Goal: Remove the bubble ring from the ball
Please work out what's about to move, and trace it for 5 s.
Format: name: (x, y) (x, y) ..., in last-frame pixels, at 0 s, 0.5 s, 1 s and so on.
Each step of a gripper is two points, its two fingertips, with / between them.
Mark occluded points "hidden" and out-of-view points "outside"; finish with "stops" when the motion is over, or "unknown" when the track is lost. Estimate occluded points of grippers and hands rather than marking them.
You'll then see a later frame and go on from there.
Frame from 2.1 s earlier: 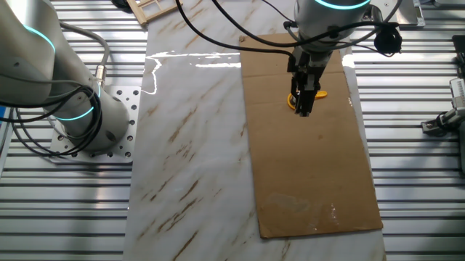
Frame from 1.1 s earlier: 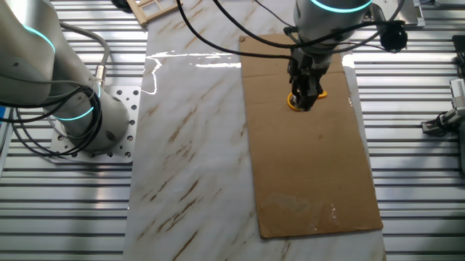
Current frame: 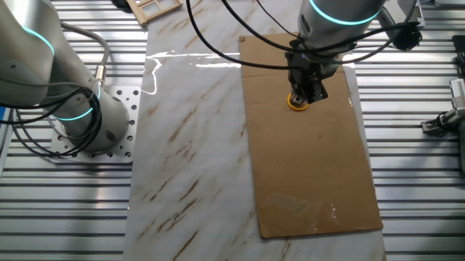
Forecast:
gripper: (296, 94)/(296, 94) (307, 90)/(307, 90) (318, 95)/(318, 95) (323, 83)/(326, 93) (324, 82)/(327, 92) (324, 82)/(328, 93) (324, 82)/(327, 93) (324, 82)/(327, 93) (325, 79)/(330, 93) stops

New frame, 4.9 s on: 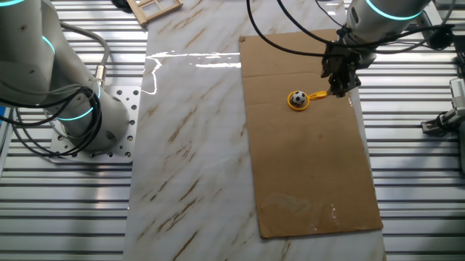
gripper: (324, 79)/(329, 92) (324, 79)/(329, 92) (324, 79)/(329, 92) (323, 79)/(329, 92) (323, 79)/(330, 92) (317, 78)/(323, 92) (320, 83)/(325, 96) (320, 86)/(325, 99) (317, 88)/(321, 101) stops

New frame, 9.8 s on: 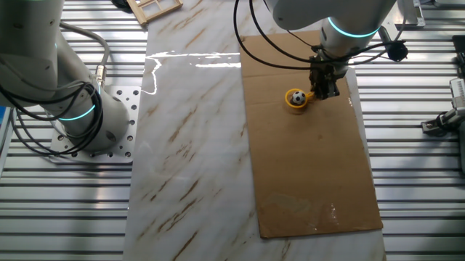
yellow bubble ring: (303, 96) (303, 96) (302, 96) (302, 96) (302, 96) (304, 96) (305, 96) (306, 98) (307, 100) (309, 103) (309, 105)
small soccer ball: (299, 97) (299, 97) (299, 97) (299, 97) (299, 97) (299, 97) (299, 97) (298, 98) (298, 100) (297, 95) (291, 86)
gripper: (315, 93)/(316, 96) (314, 93)/(316, 96) (314, 93)/(316, 96) (314, 93)/(316, 96) (315, 93)/(316, 96) (316, 92)/(317, 96) (317, 93)/(318, 97) (317, 92)/(318, 96) (318, 96)/(320, 100) (319, 98)/(321, 102) (321, 101)/(322, 105)

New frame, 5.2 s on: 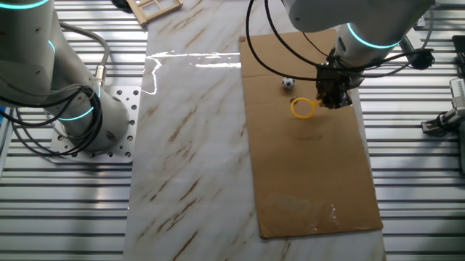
yellow bubble ring: (310, 106) (315, 115) (320, 124) (323, 131) (324, 135) (323, 138) (323, 140) stops
gripper: (321, 101)/(323, 105) (324, 109)/(326, 113) (330, 120)/(333, 123) (333, 126)/(336, 130) (333, 129)/(335, 133) (332, 132)/(335, 136) (332, 132)/(335, 137) (332, 130)/(336, 136) (332, 119)/(337, 125) (328, 110)/(328, 110) (330, 111)/(330, 111)

